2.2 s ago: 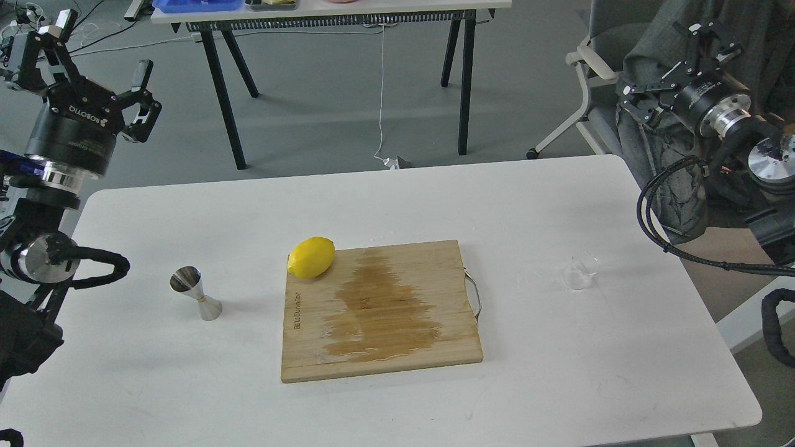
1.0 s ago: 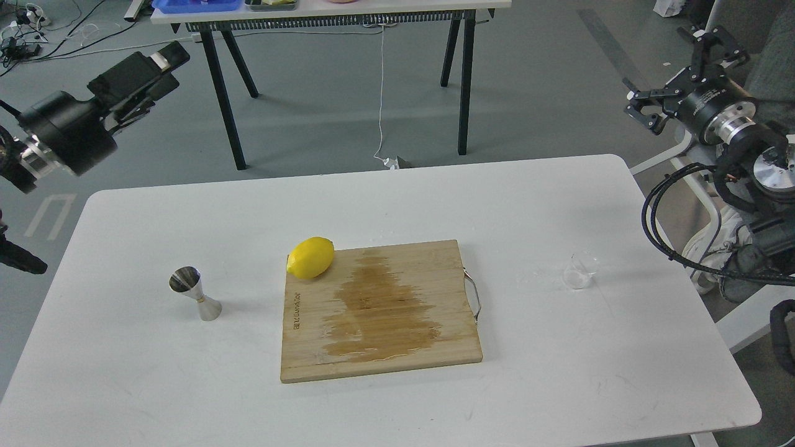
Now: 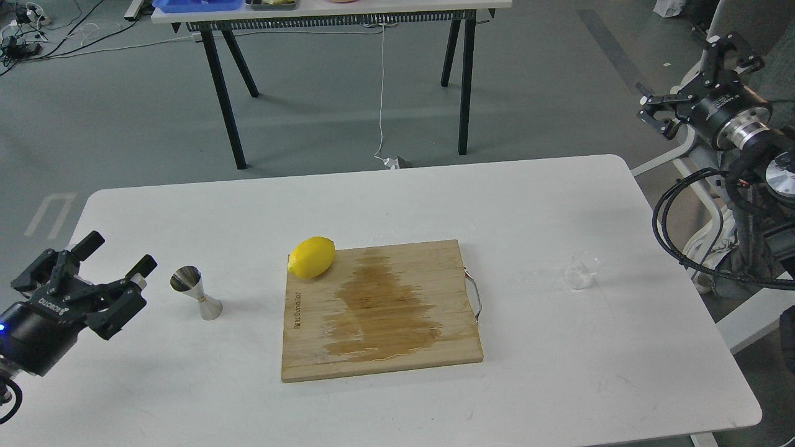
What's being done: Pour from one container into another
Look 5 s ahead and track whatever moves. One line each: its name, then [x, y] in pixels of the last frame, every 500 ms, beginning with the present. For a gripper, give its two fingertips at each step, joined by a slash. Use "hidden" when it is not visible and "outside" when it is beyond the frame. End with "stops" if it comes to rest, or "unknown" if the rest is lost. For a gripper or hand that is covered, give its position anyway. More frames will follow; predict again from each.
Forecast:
steel jigger: [195, 292] [195, 292] [195, 292] [195, 292] [195, 292] [196, 292] [201, 293] [209, 230] [286, 150] [402, 233] [389, 270]
robot's left gripper: [151, 256]/[101, 236] [188, 338]/[143, 326] [219, 320]/[177, 311] [235, 308]/[193, 300] [232, 297]/[191, 289] [232, 283]/[199, 278] [217, 279]/[215, 279] [225, 233]/[223, 233] [337, 117]/[335, 116] [432, 235]/[430, 233] [411, 264]/[404, 259]
robot's right gripper: [695, 29]/[642, 74] [703, 32]/[649, 77] [711, 28]/[657, 74] [715, 27]/[659, 72] [719, 30]/[663, 75] [731, 32]/[674, 77] [730, 36]/[673, 80] [731, 39]/[674, 82] outside/[673, 26] outside/[667, 20] outside/[658, 23]

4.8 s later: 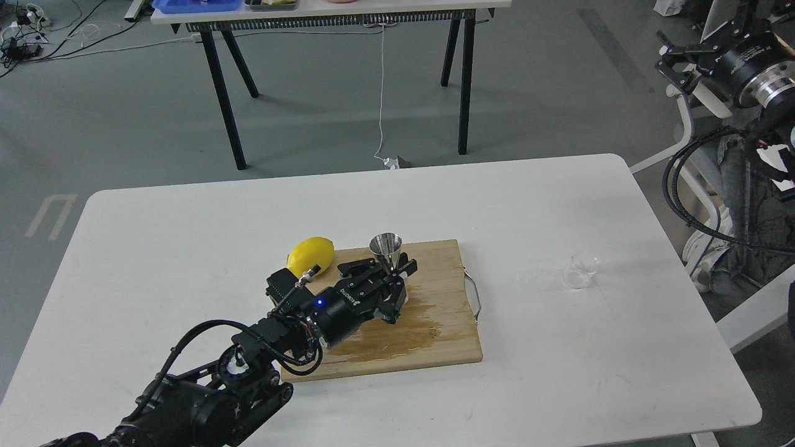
steel jigger: [390, 267] [386, 276] [378, 284] [376, 293] [377, 296] [380, 303] stops
robot's left gripper: [411, 257]/[407, 255] [411, 266]/[401, 260] [400, 273]/[389, 265] [401, 278]/[385, 267] [404, 282]/[380, 265] [406, 288]/[374, 266] [406, 295]/[371, 271] [403, 304]/[369, 281] [401, 314]/[367, 292] [382, 314]/[348, 293] [338, 313]/[307, 295]
robot's right gripper: outside/[664, 21] outside/[658, 27] outside/[657, 33] outside/[657, 36] outside/[657, 39] [693, 48]/[641, 91] [708, 90]/[660, 133] [709, 90]/[661, 133] [713, 93]/[664, 135] stops

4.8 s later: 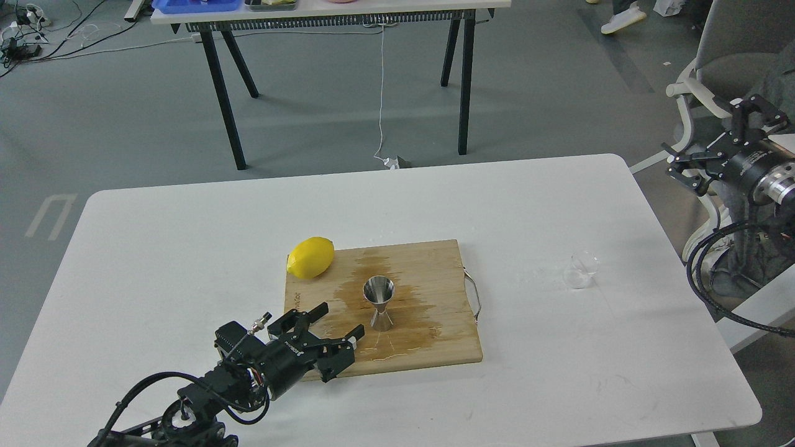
small clear glass cup: [580, 272] [580, 272] [580, 272] [580, 272] [580, 272] [580, 272] [580, 272] [580, 272] [580, 272] [582, 271] [572, 252]
robot's left gripper: [360, 322]/[327, 303] [208, 179]/[178, 187] [110, 126]/[116, 169] [120, 111]/[133, 155] [139, 123]/[151, 166] [142, 136]/[153, 179] [141, 140]/[151, 183] [141, 147]/[151, 190] [138, 150]/[149, 192] [135, 154]/[145, 196] [132, 155]/[142, 197]
robot's right gripper: [715, 92]/[666, 134] [714, 93]/[665, 134] [642, 96]/[597, 135] [696, 77]/[638, 99] [703, 200]/[654, 215] [652, 260]/[609, 275] [617, 261]/[576, 277] [599, 256]/[559, 271] [592, 253]/[554, 266] [591, 252]/[559, 262] [583, 257]/[567, 263]

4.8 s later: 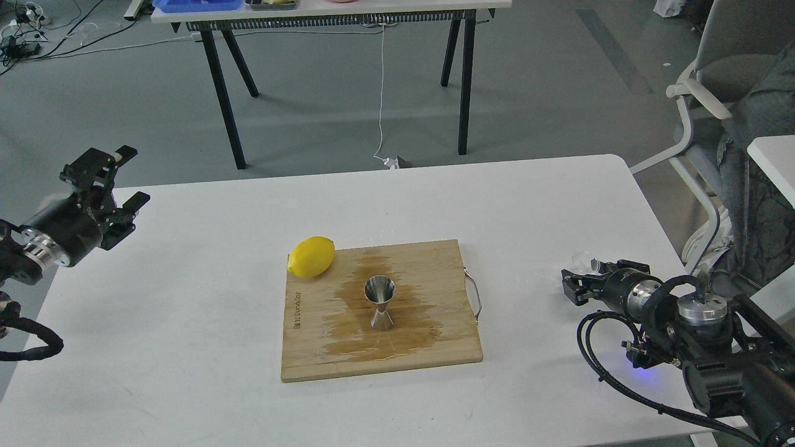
small clear glass cup: [583, 271] [555, 222] [527, 173] [470, 172] [409, 199] [389, 225] [387, 240] [377, 244] [371, 244] [364, 243] [364, 243]
robot's left gripper: [134, 154]/[145, 196] [131, 155]/[141, 197] [144, 157]/[154, 199] [151, 159]/[161, 200] [168, 161]/[177, 202] stops
robot's right gripper: [585, 255]/[564, 262] [575, 259]/[560, 265] [537, 165]/[525, 175] [426, 116]/[424, 135] [377, 174]/[385, 189] [377, 205]/[389, 217] [374, 221]/[387, 228] [358, 226]/[372, 229] [358, 230]/[372, 229] [352, 231]/[365, 229] [352, 230]/[364, 227]

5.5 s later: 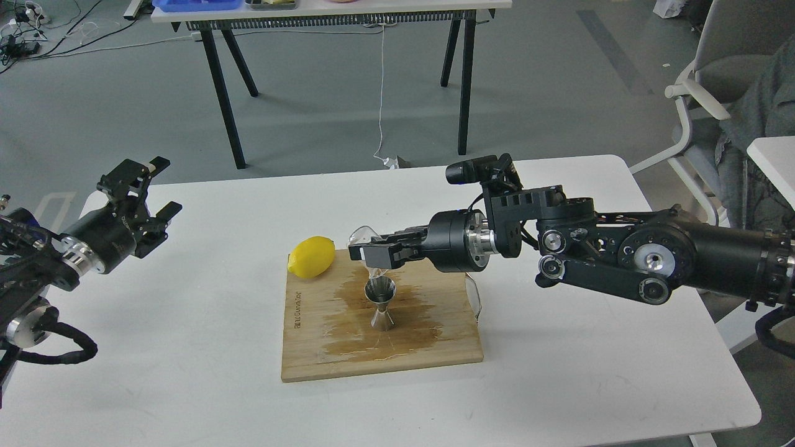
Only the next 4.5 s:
small clear glass cup: [369, 251] [430, 151] [537, 136] [616, 216] [608, 257] [594, 262] stops
robot's left gripper: [168, 164]/[177, 205] [174, 166]/[183, 207] [176, 166]/[185, 207] [179, 167]/[188, 208] [183, 168]/[192, 208] [183, 168]/[192, 209] [183, 168]/[193, 209] [183, 168]/[192, 209] [184, 168]/[193, 209] [187, 152]/[199, 193]
robot's right gripper: [357, 239]/[369, 235] [396, 106]/[399, 121] [567, 97]/[553, 105] [615, 212]/[601, 214] [607, 248]/[592, 250] [596, 253]/[574, 255] [599, 256]/[562, 259] [605, 245]/[562, 250] [627, 178]/[580, 185] [630, 81]/[581, 121]

